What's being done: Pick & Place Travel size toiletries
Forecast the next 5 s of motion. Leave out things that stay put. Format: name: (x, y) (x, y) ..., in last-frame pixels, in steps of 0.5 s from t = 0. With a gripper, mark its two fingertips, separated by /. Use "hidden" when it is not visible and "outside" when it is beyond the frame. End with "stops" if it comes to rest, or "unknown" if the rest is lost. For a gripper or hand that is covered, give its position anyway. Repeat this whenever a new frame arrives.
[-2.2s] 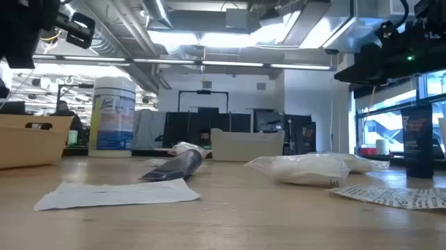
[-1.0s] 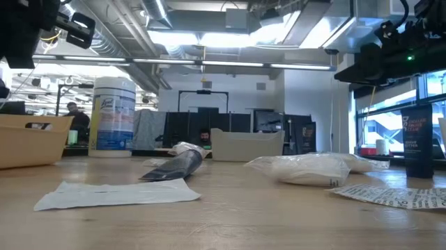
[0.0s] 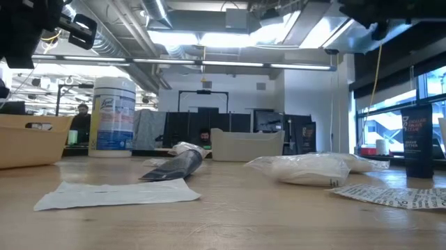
robot's right gripper: (334, 3)/(336, 11) (308, 33)/(314, 37) (305, 75)/(312, 78) (302, 106)/(310, 107) (302, 112)/(310, 113) (305, 120)/(312, 121) (306, 127)/(311, 127) (309, 127)/(310, 127) (310, 127)/(310, 127) (310, 127)/(310, 127) (309, 121)/(309, 121)

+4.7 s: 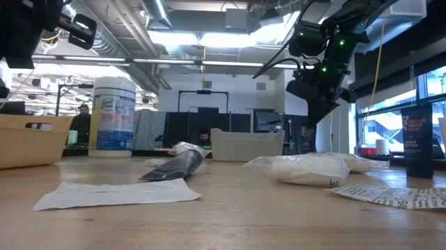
black shave cream tube: (307, 140) (304, 131) (300, 102) (304, 78) (318, 35) (377, 11) hidden hidden hidden hidden hidden
robot's right gripper: (310, 127)/(310, 127) (307, 114)/(308, 114) (306, 85)/(306, 85) (314, 56)/(314, 56) (335, 15)/(335, 15) outside outside outside outside outside outside

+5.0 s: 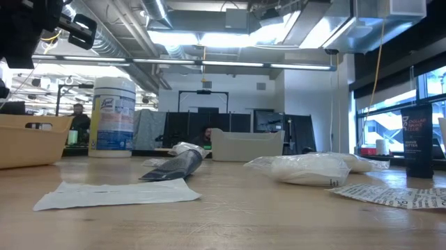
robot's right gripper: outside outside outside outside outside outside (390, 29)/(395, 33) (330, 51)/(338, 54) (326, 87)/(334, 89) (338, 122)/(347, 123) (356, 148)/(366, 148)

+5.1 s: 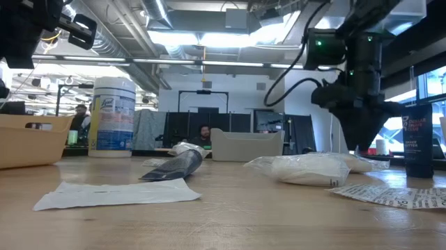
clear bag of white cotton items: (346, 162) (345, 162) (343, 160) (342, 155) (333, 160) (331, 162) (331, 162) (329, 161) (330, 160) (330, 159) (339, 160)
robot's right gripper: (351, 151)/(362, 153) (355, 157)/(365, 158) (351, 162)/(359, 163) (358, 170)/(367, 171) (349, 161)/(357, 163) (355, 148)/(363, 149) (352, 157)/(360, 159) (344, 162)/(353, 165) (341, 162)/(347, 164) (352, 169)/(355, 170) (353, 170)/(353, 170)

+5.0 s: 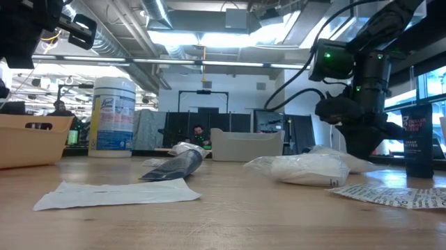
clear bag of white cotton items: (339, 160) (317, 153) (302, 156) (287, 159) (275, 161) (275, 161) (276, 161) (276, 161) (277, 162) (277, 162) (246, 140)
robot's right gripper: (353, 170)/(353, 170) (310, 137)/(310, 138) (270, 103)/(270, 103) (260, 96)/(260, 96) (262, 115)/(267, 118) (274, 134)/(276, 127) (279, 161)/(279, 147) (275, 160)/(275, 149) (275, 159)/(275, 155) (275, 157)/(275, 157) (246, 122)/(246, 122)

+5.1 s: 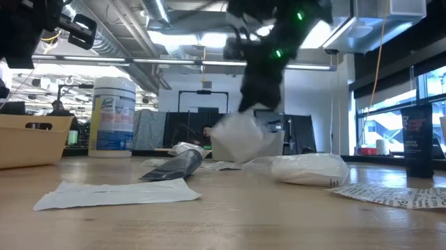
clear bag of white cotton items: (240, 136) (232, 101) (242, 110) (246, 127) (245, 141) (245, 146) hidden hidden hidden hidden hidden
robot's right gripper: (240, 109)/(240, 109) (231, 76)/(231, 76) (242, 91)/(242, 91) (244, 113)/(244, 113) (242, 133)/(242, 133) (242, 135)/(244, 133) (243, 129)/(247, 125) (249, 89)/(252, 88) (254, 52)/(255, 53) (266, 41)/(266, 41) (269, 20)/(269, 20)

